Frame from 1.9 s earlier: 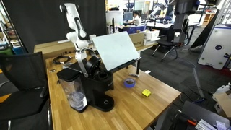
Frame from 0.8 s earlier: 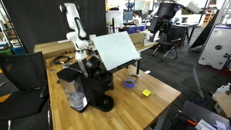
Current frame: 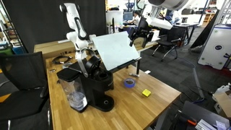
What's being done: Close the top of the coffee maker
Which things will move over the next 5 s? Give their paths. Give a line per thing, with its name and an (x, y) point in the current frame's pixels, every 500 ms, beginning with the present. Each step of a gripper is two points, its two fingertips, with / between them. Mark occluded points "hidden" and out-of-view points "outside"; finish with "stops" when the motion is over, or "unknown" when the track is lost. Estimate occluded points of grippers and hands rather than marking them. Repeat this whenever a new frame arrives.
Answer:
gripper: (142, 47)/(131, 46) (143, 47)/(131, 46) (136, 46)/(125, 44) (120, 50)/(109, 47) (110, 52)/(99, 49) (106, 54)/(94, 51) (106, 48)/(94, 44) (105, 47)/(93, 43) (100, 52)/(88, 49) (98, 54)/(86, 51) (96, 54)/(85, 51)

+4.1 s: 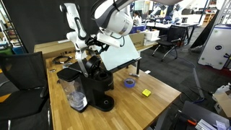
gripper: (99, 53)/(87, 50) (97, 54)/(85, 51) (96, 53)/(85, 51) (98, 54)/(88, 51) (104, 61)/(94, 60) (107, 64)/(98, 65) (109, 67)/(101, 69) (111, 72)/(105, 75) (112, 71)/(106, 76) (114, 69)/(110, 75) (115, 69)/(110, 75)

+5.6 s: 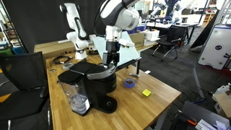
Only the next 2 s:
gripper: (114, 69)/(107, 72) (115, 70)/(107, 72) (118, 76)/(109, 78) (120, 76)/(110, 78) (122, 75)/(111, 75)

